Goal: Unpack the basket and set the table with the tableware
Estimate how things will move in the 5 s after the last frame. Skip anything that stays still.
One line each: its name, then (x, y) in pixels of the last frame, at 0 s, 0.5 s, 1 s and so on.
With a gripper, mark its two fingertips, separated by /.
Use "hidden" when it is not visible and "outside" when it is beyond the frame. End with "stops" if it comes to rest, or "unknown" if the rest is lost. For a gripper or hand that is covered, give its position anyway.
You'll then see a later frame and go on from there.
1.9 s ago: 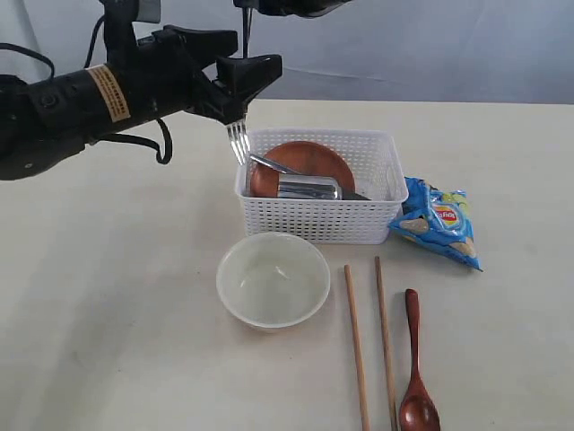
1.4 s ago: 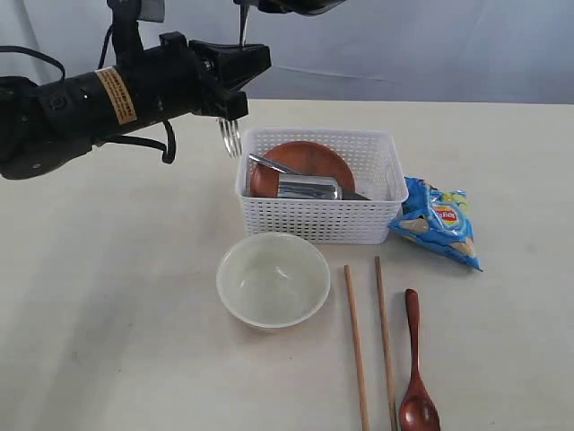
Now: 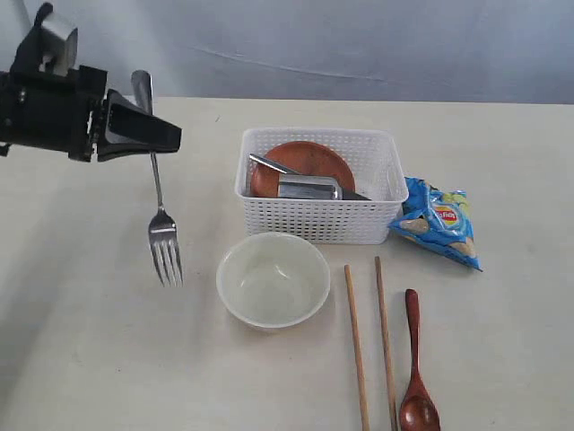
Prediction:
silver metal fork: (158, 190) (138, 330) (142, 355) (152, 350) (155, 330) (159, 315) (167, 317) (163, 316) (152, 308) (144, 301) (138, 273)
robot's left gripper: (180, 142)/(180, 142) (161, 306)/(161, 306) (179, 310)/(179, 310) (185, 295)/(185, 295) (185, 284)/(185, 284) (185, 265)/(185, 265) (193, 271)/(193, 271) (185, 267)/(185, 267) (178, 254)/(178, 254) (165, 256)/(165, 256) (163, 241)/(164, 241)

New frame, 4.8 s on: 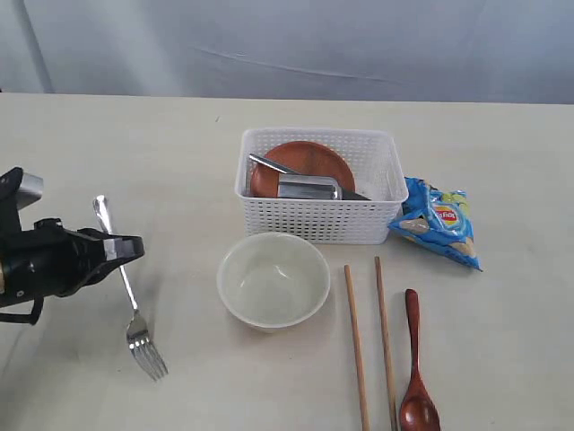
silver metal fork: (132, 296) (148, 237) (113, 228) (93, 212) (80, 192) (100, 226) (152, 268) (155, 336) stops
robot's left gripper: (138, 249)/(140, 248) (160, 196)/(160, 196) (107, 161)/(108, 161) (63, 166)/(63, 166) (72, 137)/(72, 137) (103, 171)/(103, 171) (173, 215)/(173, 215) (180, 285)/(180, 284) (162, 290)/(172, 287) (176, 153)/(183, 148) outside/(175, 12)

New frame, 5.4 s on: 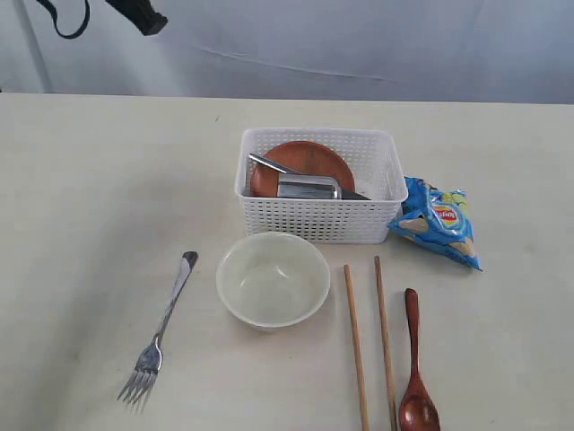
silver table knife: (309, 179) (309, 179) (309, 179) (309, 179) (309, 179) (309, 179) (307, 181) (314, 177) (316, 154) (309, 175) (309, 175)
robot's left gripper: outside outside/(20, 52) (228, 64)/(231, 101) (246, 110)/(242, 144) (277, 126)/(270, 160) (277, 145)/(269, 177) (275, 159)/(270, 176) (274, 162)/(272, 169) (276, 128)/(274, 136) (275, 124)/(274, 128) (281, 139)/(269, 165)

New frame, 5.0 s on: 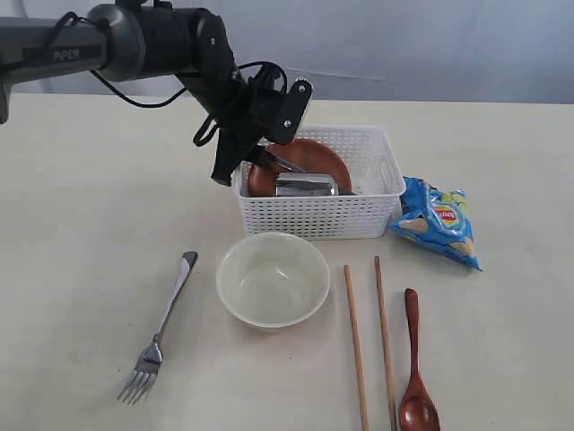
silver table knife: (309, 175) (316, 168) (322, 161) (321, 160) (314, 171) (315, 171) (316, 170) (316, 169) (314, 170) stops
white perforated plastic basket: (318, 183) (321, 180) (324, 177) (326, 176) (326, 176) (326, 176) (325, 174) (325, 172) (318, 171) (311, 171) (309, 172)
robot's left gripper: (282, 141)/(270, 168) (293, 160)/(287, 172) (293, 158)/(289, 165) (296, 123)/(292, 130) (294, 124)/(293, 124) (297, 132)/(282, 166) (294, 160)/(287, 173) (291, 165)/(291, 165) (291, 141)/(280, 174) (283, 141)/(274, 175) (282, 153)/(274, 185)

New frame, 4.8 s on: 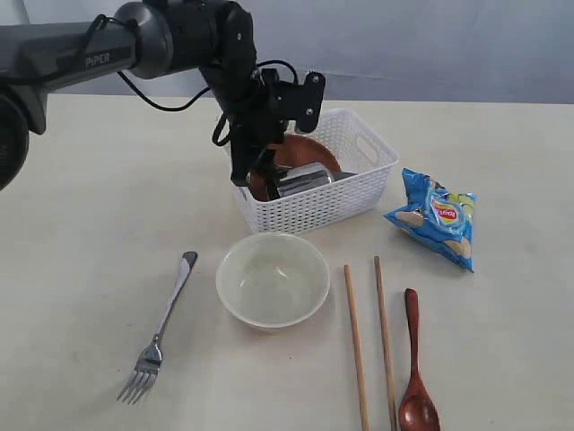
silver table knife: (312, 171) (312, 173) (309, 174) (316, 156) (323, 135) (322, 105) (285, 92) (235, 147) (183, 218) (131, 289) (138, 288)
robot's left gripper: (283, 146)/(274, 179) (280, 163)/(275, 184) (278, 168)/(276, 176) (286, 143)/(283, 152) (285, 121)/(283, 130) (276, 91)/(274, 101) (234, 74)/(234, 85) (152, 100)/(151, 114) (72, 178)/(65, 192) (70, 231)/(56, 241) (74, 221)/(62, 233)

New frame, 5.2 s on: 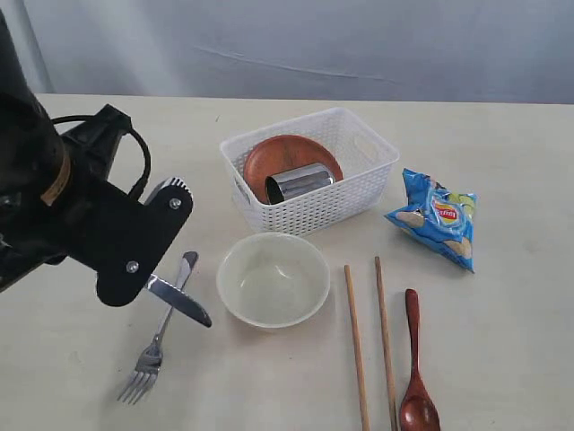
silver table knife: (149, 282) (115, 228) (121, 199) (153, 186) hidden hidden hidden hidden hidden hidden (224, 127)
robot's left gripper: (78, 227)/(67, 241) (26, 187)/(18, 203) (33, 174)/(28, 190) (72, 165)/(70, 178) (134, 173)/(134, 185) (153, 168)/(154, 180) (153, 165)/(155, 176) (160, 169)/(163, 180) (162, 171)/(165, 181) (165, 156)/(174, 178) (90, 37)/(129, 84)
robot's right gripper: outside outside (357, 38)/(405, 36) (279, 209)/(291, 148) (217, 293)/(206, 222) (168, 253)/(168, 201) (196, 205)/(195, 149) (200, 169)/(206, 117) (189, 169)/(189, 164) (203, 157)/(204, 153) (243, 165)/(246, 162)

